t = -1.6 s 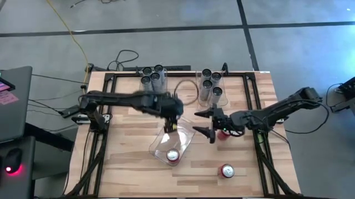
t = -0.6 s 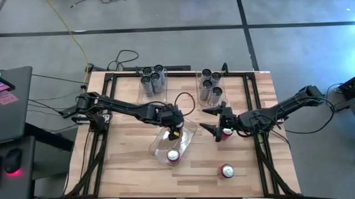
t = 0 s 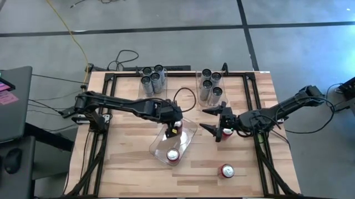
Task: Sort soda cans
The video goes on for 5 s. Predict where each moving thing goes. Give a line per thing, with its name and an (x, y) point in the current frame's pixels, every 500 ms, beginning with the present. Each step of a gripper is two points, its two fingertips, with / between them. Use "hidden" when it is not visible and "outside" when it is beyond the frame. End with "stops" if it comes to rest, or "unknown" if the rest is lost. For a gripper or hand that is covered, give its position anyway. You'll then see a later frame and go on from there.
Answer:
red soda can: (173, 156) (173, 156) (173, 156) (173, 156) (173, 156) (173, 156) (173, 156) (173, 156) (174, 155) (177, 144) (185, 133)
robot's left gripper: (175, 114)/(178, 127) (175, 137)/(174, 153) (175, 147)/(173, 163) (176, 147)/(174, 161) (174, 146)/(173, 160) (177, 146)/(176, 159) (176, 147)/(176, 159) (178, 147)/(175, 162) (176, 147)/(173, 161) (179, 139)/(179, 151) (186, 127)/(186, 139)

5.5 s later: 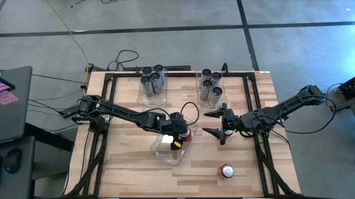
red soda can: (185, 134) (184, 137) (183, 138) stops
robot's left gripper: (186, 127)/(187, 140) (185, 129)/(186, 142) (184, 131)/(184, 144) (183, 130)/(184, 145) (178, 130)/(179, 146) (176, 141)/(176, 156) (171, 147)/(170, 155) (171, 152)/(171, 153) (177, 154)/(177, 154) (181, 146)/(181, 146) (178, 150)/(178, 150)

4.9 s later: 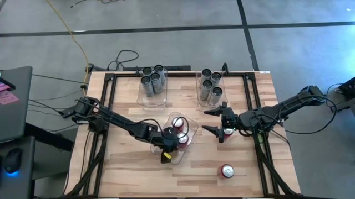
clear plastic tray: (174, 139) (176, 138) (177, 138) (177, 135) (176, 132) (176, 131) (176, 130) (177, 129) (178, 130) (180, 130) (182, 130)
red soda can: (178, 125) (179, 125) (180, 124) (178, 121) (176, 119) (176, 118) (176, 116) (176, 116) (176, 117) stops
red soda can: (183, 140) (186, 139) (186, 138) (186, 133) (186, 129) (186, 127) (186, 125) (186, 124) (187, 124) stops
robot's left gripper: (177, 151)/(177, 151) (183, 152)/(183, 152) (182, 147)/(182, 147) (183, 139)/(183, 139) (185, 136)/(185, 136) (185, 130)/(185, 130) (187, 134)/(187, 134) (157, 127)/(157, 127) (154, 136)/(154, 136) (163, 143)/(163, 143) (166, 146)/(166, 146)
robot's right gripper: (202, 126)/(204, 113) (202, 127)/(204, 113) (202, 127)/(204, 113) (202, 127)/(204, 113) (202, 127)/(204, 113) (202, 127)/(204, 113) (203, 128)/(206, 115) (207, 124)/(213, 113) (208, 117)/(215, 109) (215, 122)/(221, 114) (224, 125)/(233, 118)

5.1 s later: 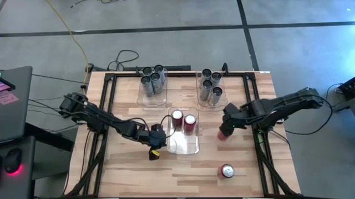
robot's left gripper: (166, 146)/(166, 146) (166, 144)/(166, 144) (163, 140)/(163, 141) (161, 137)/(162, 139) (161, 136)/(162, 139) (161, 136)/(162, 139) (160, 136)/(160, 138) (159, 135)/(159, 137) (156, 133)/(157, 138) (149, 131)/(150, 137) (150, 131)/(151, 137)
robot's right gripper: (223, 127)/(232, 120) (220, 129)/(228, 121) (220, 129)/(229, 121) (220, 129)/(229, 121) (221, 130)/(229, 121) (221, 130)/(229, 121) (222, 129)/(231, 121) (223, 128)/(231, 119) (223, 127)/(231, 118) (225, 130)/(233, 121) (230, 139)/(237, 129)

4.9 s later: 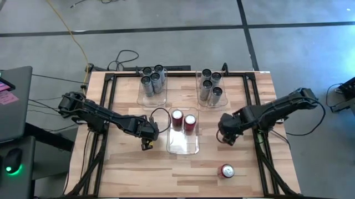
red soda can: (228, 134) hidden hidden hidden hidden hidden (224, 143) (199, 137) hidden hidden hidden
robot's right gripper: (228, 136)/(235, 126) (234, 142)/(241, 132) (236, 145)/(245, 134) (238, 143)/(247, 132) (244, 152)/(253, 141) (237, 148)/(245, 137) (230, 146)/(236, 138) (201, 136)/(207, 126) (184, 141)/(186, 129) (180, 136)/(180, 124) (179, 135)/(178, 120)

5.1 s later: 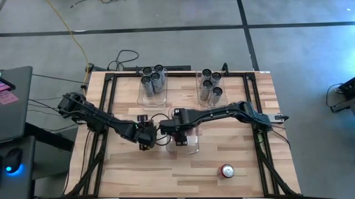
robot's right gripper: (179, 134)/(179, 120) (183, 127)/(187, 111) (208, 146)/(217, 133) (222, 171)/(233, 159) (223, 179)/(234, 167) (222, 176)/(231, 165) (215, 170)/(222, 161) (205, 151)/(211, 141) (196, 133)/(202, 123) (191, 134)/(196, 124) (188, 132)/(192, 122)

